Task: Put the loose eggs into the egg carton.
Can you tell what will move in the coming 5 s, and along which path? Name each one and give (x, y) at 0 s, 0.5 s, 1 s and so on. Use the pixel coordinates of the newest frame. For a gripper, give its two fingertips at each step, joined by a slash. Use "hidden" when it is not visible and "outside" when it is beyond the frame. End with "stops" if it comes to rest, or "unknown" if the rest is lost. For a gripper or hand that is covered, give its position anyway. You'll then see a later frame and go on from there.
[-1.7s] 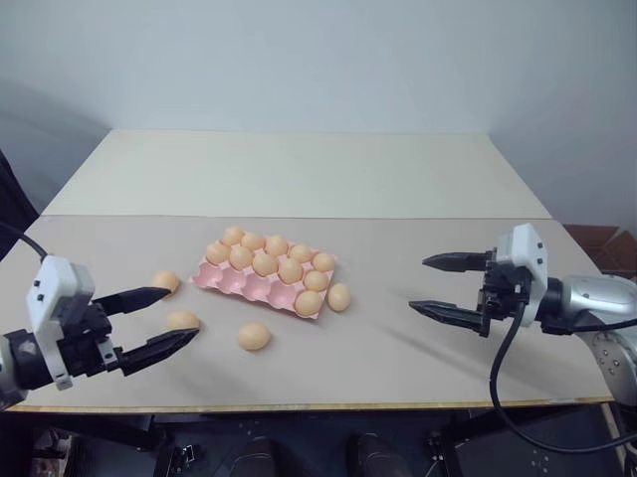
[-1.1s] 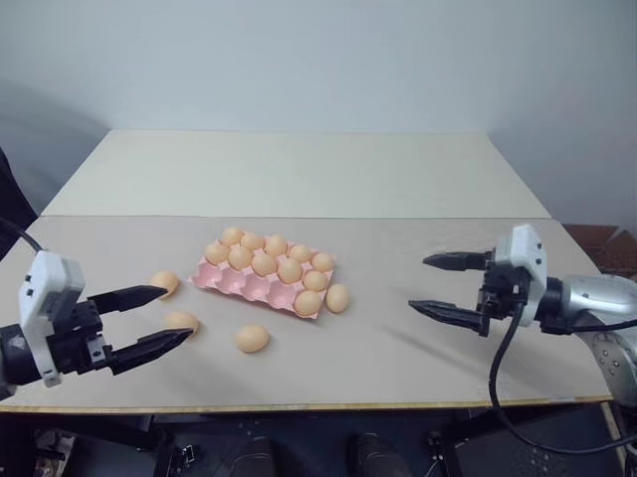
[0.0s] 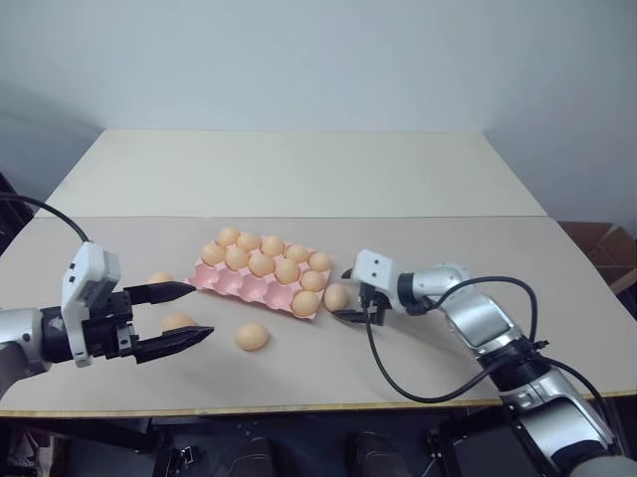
brown egg: (337, 297) (317, 283) (296, 269) (283, 284) (281, 294) stops
brown egg: (251, 338) (251, 338) (251, 338) (251, 338) (251, 338) (251, 338) (251, 338) (251, 338) (251, 337) (252, 336) (252, 319)
left gripper: (196, 288)/(215, 329) (193, 286)/(213, 326) (189, 284)/(210, 324) (191, 282)/(212, 322) (193, 280)/(215, 319) (186, 281)/(208, 320) (182, 282)/(203, 322) (177, 282)/(198, 324) (204, 294)/(222, 331) (236, 311)/(249, 341) (253, 305)/(265, 329)
right gripper: (341, 276)/(332, 313) (321, 264)/(311, 301) (301, 251)/(289, 288) (309, 248)/(298, 287) (337, 234)/(322, 275) (365, 243)/(353, 288) (375, 253)/(366, 302) (385, 263)/(379, 315) (349, 263)/(344, 316) (344, 266)/(339, 319) (346, 263)/(339, 316)

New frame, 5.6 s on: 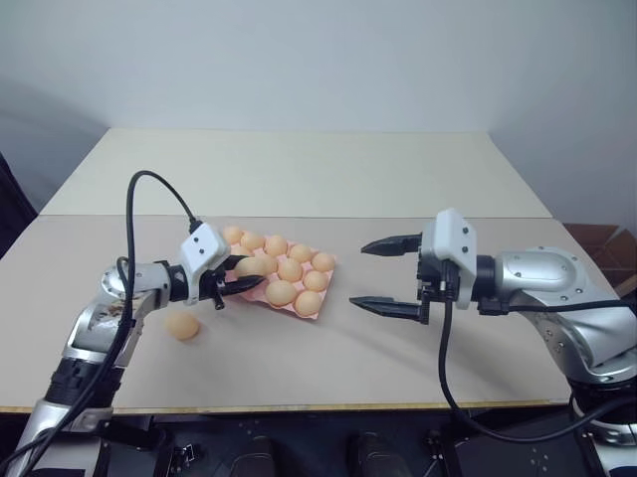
brown egg: (251, 270) (254, 276) (255, 285) (256, 288) stops
brown egg: (181, 326) (181, 326) (181, 326) (181, 326) (181, 326) (183, 325) (197, 300) (214, 271) (230, 279) stops
left gripper: (249, 257)/(266, 277) (208, 261)/(230, 289) (156, 267)/(183, 304) (104, 289)/(140, 324) (150, 294)/(185, 321) (171, 311)/(203, 334) (189, 289)/(218, 310) (206, 261)/(233, 279) (219, 256)/(246, 281) (166, 269)/(193, 305) (144, 268)/(178, 294)
right gripper: (360, 250)/(348, 299) (373, 253)/(361, 300) (386, 255)/(374, 300) (408, 263)/(396, 307) (402, 265)/(393, 312) (399, 266)/(391, 315) (399, 265)/(390, 315) (398, 263)/(389, 314) stops

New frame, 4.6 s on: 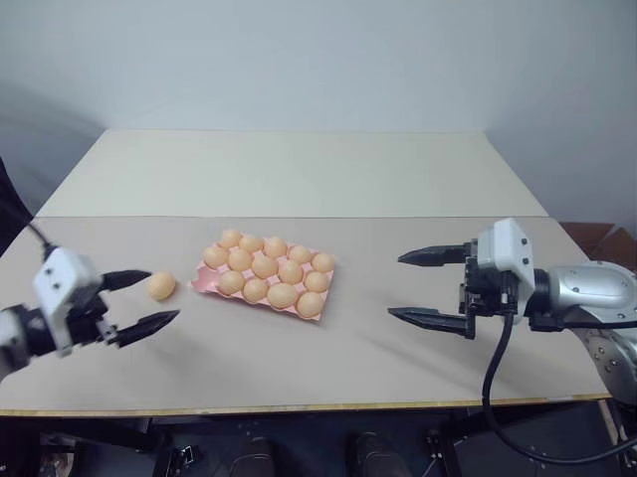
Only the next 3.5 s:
brown egg: (163, 285) (163, 285) (163, 285) (165, 277) (168, 266) (194, 261) (205, 273) (206, 276)
left gripper: (152, 273)/(180, 311) (142, 267)/(178, 290) (132, 260)/(175, 268) (147, 263)/(183, 268) (157, 259)/(186, 264) (185, 255)/(210, 263) (178, 239)/(210, 256) (153, 282)/(179, 316)

